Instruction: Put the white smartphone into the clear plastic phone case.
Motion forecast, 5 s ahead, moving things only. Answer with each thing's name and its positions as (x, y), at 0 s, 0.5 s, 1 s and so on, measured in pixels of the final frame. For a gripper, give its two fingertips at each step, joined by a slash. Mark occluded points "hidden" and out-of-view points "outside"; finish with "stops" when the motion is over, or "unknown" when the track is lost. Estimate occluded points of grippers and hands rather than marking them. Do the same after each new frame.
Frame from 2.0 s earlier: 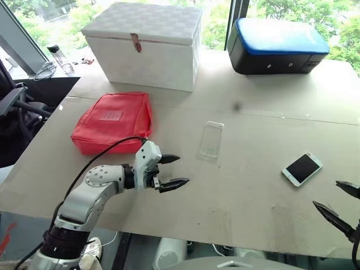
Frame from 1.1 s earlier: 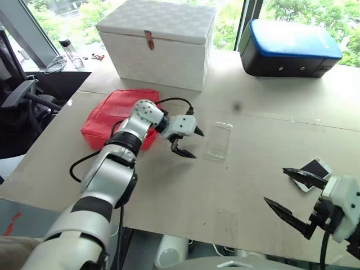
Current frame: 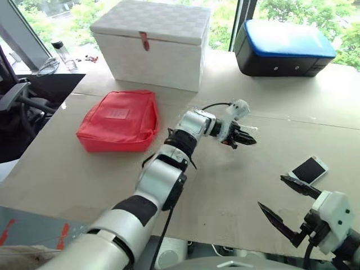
clear plastic phone case: (238, 134) (240, 139) (239, 142) (242, 142) (242, 142) (241, 136) (236, 137) (237, 138) (241, 149) (246, 163) (246, 166)
left gripper: (253, 137)/(256, 142) (223, 132)/(223, 150) (225, 138)/(226, 148) (229, 137)/(229, 144) (231, 134)/(230, 144) (232, 139)/(232, 142) (232, 153)/(232, 156) (237, 135)/(238, 150) (238, 147)/(238, 158) (241, 161)/(240, 171) (234, 140)/(236, 163)
right gripper: (280, 176)/(258, 201) (289, 186)/(267, 210) (302, 190)/(278, 214) (310, 192)/(285, 215) (308, 188)/(283, 211) (307, 190)/(281, 213) (302, 190)/(278, 211) (299, 186)/(276, 210) (307, 179)/(282, 201) (314, 174)/(287, 195) (341, 159)/(312, 165)

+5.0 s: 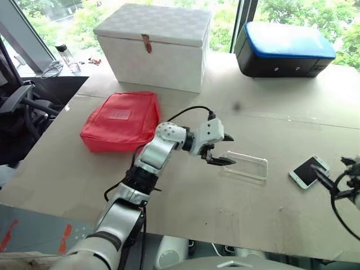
clear plastic phone case: (246, 166) (246, 166) (244, 166) (239, 166) (237, 164) (239, 166) (240, 164) (241, 165) (240, 167) (239, 167) (242, 174)
white smartphone: (309, 172) (309, 172) (304, 170) (297, 167) (301, 157) (256, 151) (254, 164) (253, 165) (250, 167) stops
left gripper: (234, 140)/(236, 163) (232, 135)/(237, 159) (234, 132)/(239, 157) (233, 130)/(238, 156) (220, 123)/(228, 146) (198, 131)/(208, 151) (192, 136)/(203, 156) (189, 141)/(199, 163) (190, 140)/(201, 163) (192, 137)/(204, 159) (191, 141)/(202, 162)
right gripper: (341, 159)/(312, 165) (335, 164)/(310, 163) (320, 171)/(299, 166) (307, 169)/(288, 165) (310, 157)/(292, 158) (256, 143)/(253, 161) (254, 155)/(256, 175) (253, 155)/(254, 176) (250, 157)/(253, 178) (249, 156)/(252, 178) (253, 146)/(253, 172)

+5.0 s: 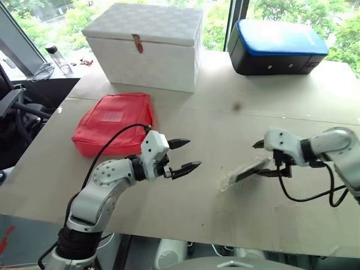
clear plastic phone case: (242, 174) (229, 169) (229, 169) (230, 169) (230, 169) (236, 170) (237, 169) (236, 165) (232, 161) (233, 161) (239, 160)
white smartphone: (250, 170) (243, 179) (243, 179) (244, 179) (245, 178) (262, 161) (290, 173) (296, 173) (295, 172) stops
left gripper: (191, 141)/(202, 162) (190, 141)/(201, 162) (187, 148)/(198, 169) (188, 154)/(197, 175) (191, 153)/(200, 176) (224, 150)/(231, 171) (242, 175)/(245, 186) (245, 177)/(245, 181) (237, 168)/(238, 173) (234, 165)/(234, 175) (239, 165)/(238, 170)
right gripper: (253, 146)/(253, 172) (248, 164)/(249, 167) (242, 168)/(244, 176) (242, 163)/(247, 192) (243, 165)/(247, 189) (265, 151)/(261, 175) (294, 163)/(287, 188) (300, 163)/(292, 188) (299, 161)/(290, 186) stops

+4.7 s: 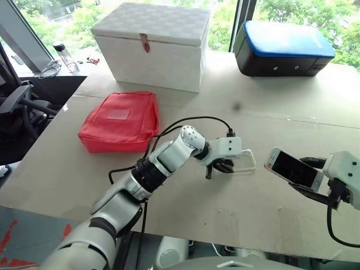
clear plastic phone case: (235, 161) (243, 159) (247, 158) (245, 157) (242, 156) (240, 157) (238, 160) (237, 160) (236, 160) stops
white smartphone: (294, 170) (295, 170) (292, 164) (280, 161) (267, 158) (263, 159) (260, 162) (259, 165) (258, 167) (256, 164) (255, 163)
left gripper: (234, 166)/(234, 172) (242, 164)/(241, 169) (243, 161)/(243, 166) (224, 150)/(228, 162) (206, 139)/(213, 158) (200, 138)/(208, 157) stops
right gripper: (298, 160)/(289, 183) (300, 159)/(290, 183) (297, 153)/(287, 177) (283, 150)/(277, 173) (269, 147)/(267, 168) (264, 149)/(263, 169) (261, 152)/(261, 173) (261, 155)/(260, 175) (262, 156)/(259, 178) (259, 154)/(256, 175) (258, 151)/(254, 172)

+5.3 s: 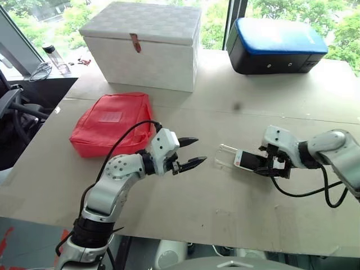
clear plastic phone case: (236, 158) (235, 158) (235, 158) (238, 159) (239, 159) (242, 160) (239, 155) stops
white smartphone: (256, 164) (256, 164) (255, 164) (259, 166) (260, 165) (244, 160) (240, 155) (241, 150) stops
left gripper: (199, 139)/(207, 157) (200, 137)/(208, 155) (199, 138)/(206, 156) (209, 151)/(210, 154) (218, 151)/(219, 154) (220, 152)/(221, 155) (217, 152)/(217, 154) (220, 156)/(220, 158) (235, 138)/(235, 141) (235, 147)/(235, 150) (238, 154)/(238, 156)
right gripper: (259, 148)/(253, 172) (240, 159)/(240, 163) (234, 157)/(234, 160) (258, 157)/(258, 160) (293, 168)/(292, 171) (266, 168)/(265, 170) (261, 160)/(260, 163) (262, 148)/(262, 151) (261, 139)/(261, 142) (251, 142)/(251, 145) (249, 145)/(249, 147)

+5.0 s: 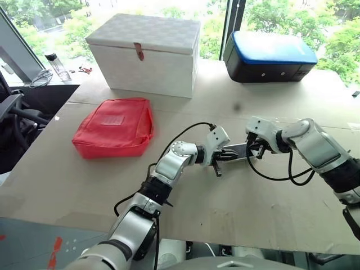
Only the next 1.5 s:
left gripper: (238, 154)/(238, 156) (238, 154)/(238, 156) (237, 155)/(238, 157) (211, 110)/(224, 118)
right gripper: (249, 145)/(249, 147) (256, 152)/(256, 155) (250, 157)/(249, 160) (260, 119)/(247, 130)

